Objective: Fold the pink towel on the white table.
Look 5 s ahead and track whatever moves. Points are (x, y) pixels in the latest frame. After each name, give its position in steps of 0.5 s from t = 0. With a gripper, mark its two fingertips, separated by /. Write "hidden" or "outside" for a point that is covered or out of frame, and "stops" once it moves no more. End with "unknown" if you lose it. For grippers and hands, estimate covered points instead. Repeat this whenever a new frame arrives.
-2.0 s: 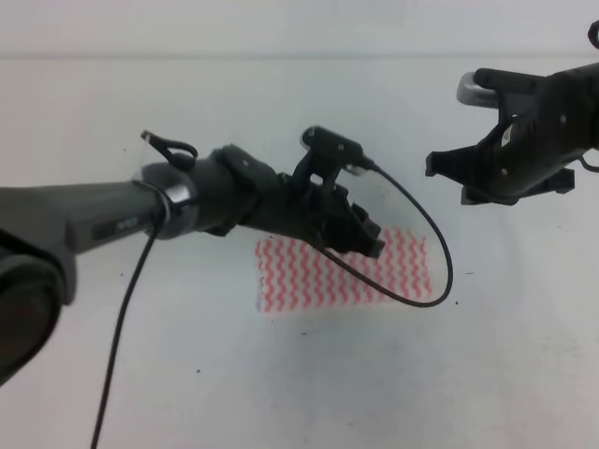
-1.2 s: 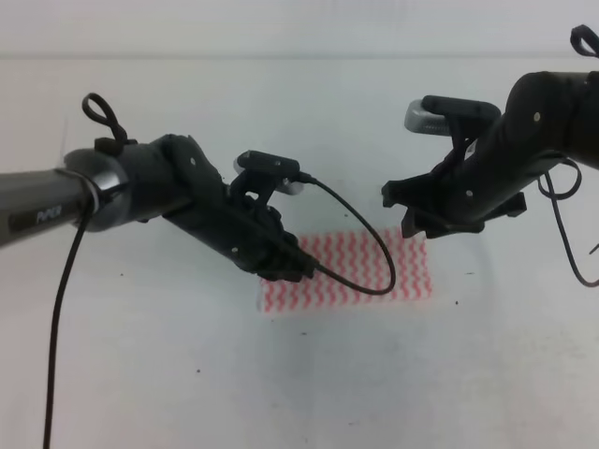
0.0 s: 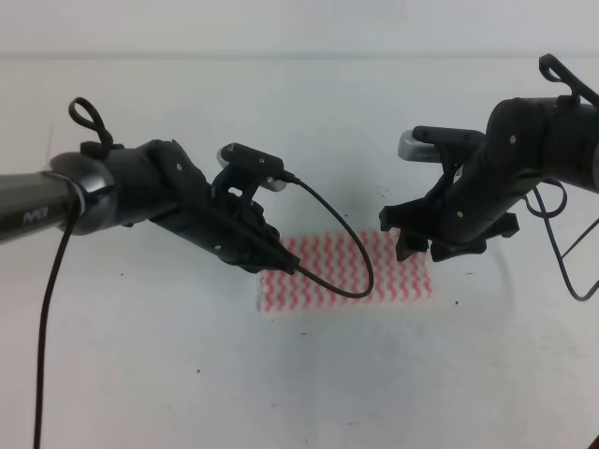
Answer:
pink zigzag towel: (343, 270) (343, 270) (343, 270) (343, 270) (343, 270) (343, 270) (343, 268) (341, 264) (336, 261) stops
robot's left gripper: (281, 256)/(281, 256) (281, 261)/(281, 261) (281, 261)/(281, 262) (281, 263)/(281, 263) (281, 263)/(281, 263) (281, 263)/(281, 263) (281, 264)/(282, 264) (282, 264)/(282, 265) (283, 261)/(283, 261) (280, 255)/(280, 255) (275, 275)/(275, 275)
robot's right gripper: (383, 251)/(438, 256) (385, 246)/(439, 250) (386, 249)/(440, 255) (383, 256)/(434, 263) (382, 263)/(430, 270) (391, 262)/(416, 266) (402, 262)/(404, 262) (395, 233)/(395, 233) (371, 222)/(371, 223) (367, 219)/(367, 219) (364, 221)/(364, 222)

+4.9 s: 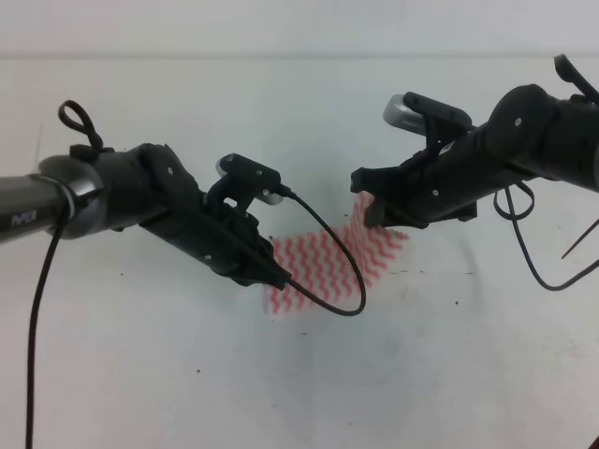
pink zigzag towel: (333, 259) (326, 260) (321, 261) (317, 262) (315, 264) (316, 264) (316, 262) (315, 261) (313, 264) (311, 264) (307, 264)
robot's left gripper: (276, 273)/(276, 273) (277, 280)/(277, 280) (281, 279)/(281, 280) (280, 275)/(280, 275) (274, 275)/(274, 276) (286, 271)/(286, 271) (291, 295)/(291, 295) (292, 300)/(293, 300) (295, 299)/(295, 299) (295, 295)/(295, 296) (291, 287)/(291, 287)
robot's right gripper: (365, 221)/(366, 221) (344, 227)/(345, 227) (327, 228)/(328, 228) (322, 226)/(322, 226) (322, 226)/(323, 227) (323, 224)/(323, 224) (323, 224)/(324, 224) (320, 226)/(321, 226) (308, 233)/(309, 233) stops

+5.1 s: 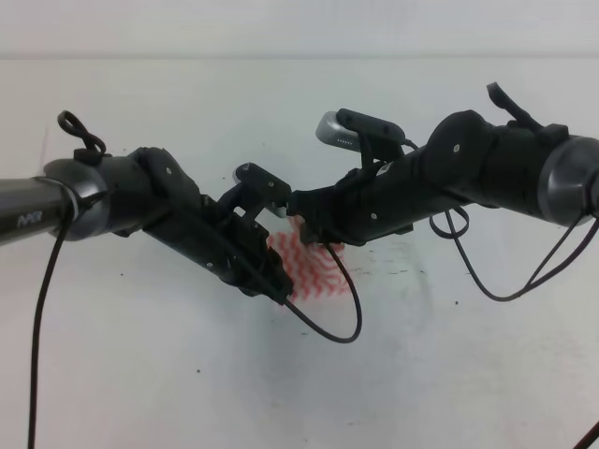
robot's left gripper: (291, 287)/(291, 287) (288, 280)/(288, 280) (276, 272)/(276, 272) (258, 276)/(258, 276) (235, 268)/(235, 268) (260, 246)/(260, 246) (273, 261)/(273, 261) (274, 261)/(274, 261) (278, 254)/(278, 254) (277, 256)/(277, 256) (263, 238)/(263, 238)
robot's right gripper: (305, 235)/(307, 236) (305, 235)/(307, 235) (305, 232)/(307, 232) (305, 230)/(306, 231) (305, 231)/(305, 231) (305, 229)/(305, 229) (305, 233)/(305, 233) (304, 234)/(305, 234) (300, 229)/(307, 230) (283, 224)/(320, 235) (282, 227)/(319, 237)

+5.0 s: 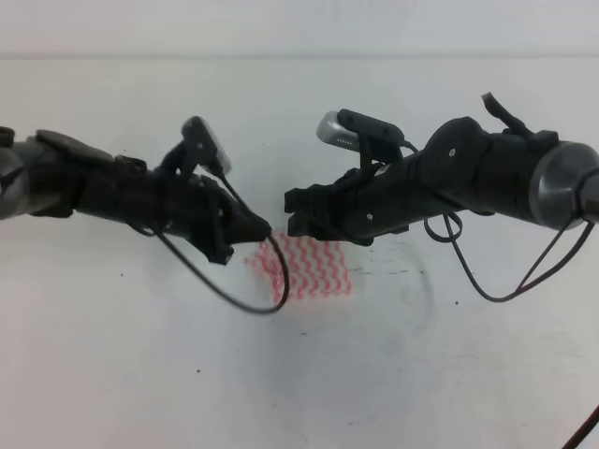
robot's left gripper: (263, 238)/(263, 238) (239, 229)/(239, 229) (259, 254)/(259, 254) (253, 245)/(254, 245) (252, 230)/(252, 230) (250, 212)/(250, 212) (251, 215)/(251, 215) (249, 214)/(249, 214) (249, 205)/(249, 205) (274, 212)/(274, 212) (328, 277)/(328, 277)
robot's right gripper: (282, 227)/(319, 237) (295, 243)/(305, 245) (299, 251)/(301, 252) (300, 255)/(300, 255) (300, 265)/(300, 265) (299, 281)/(299, 281) (288, 281)/(288, 281) (279, 283)/(279, 283) (290, 271)/(290, 271) (361, 214)/(361, 214) (375, 193)/(376, 193)

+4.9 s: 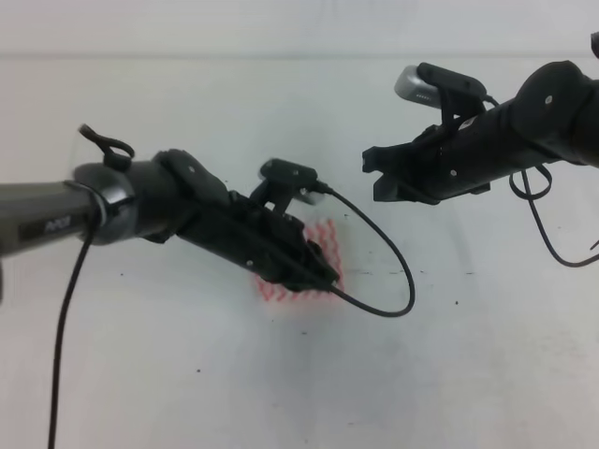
pink zigzag towel: (296, 261) (295, 259) (297, 259) (302, 264) (308, 269) stops
robot's left gripper: (324, 270)/(324, 270) (322, 253)/(322, 253) (315, 257)/(316, 257) (328, 262)/(328, 262) (335, 222)/(335, 222) (270, 142)/(270, 142) (107, 183)/(107, 183) (7, 324)/(8, 324) (15, 379)/(15, 380) (13, 384)/(13, 384) (12, 384)/(12, 384)
robot's right gripper: (376, 194)/(376, 194) (376, 190)/(376, 190) (382, 156)/(382, 156) (383, 148)/(383, 148) (384, 144)/(384, 144) (433, 114)/(433, 114) (558, 156)/(558, 156) outside outside outside outside

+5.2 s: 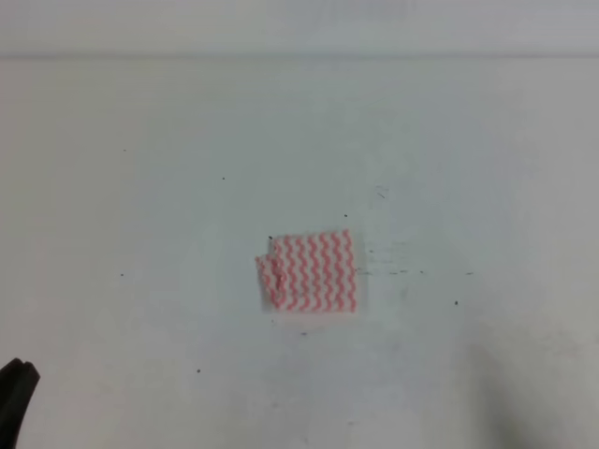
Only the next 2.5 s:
robot's left gripper: (10, 383)/(11, 384) (7, 381)/(8, 381) (8, 382)/(9, 382) (7, 381)/(7, 381) outside outside

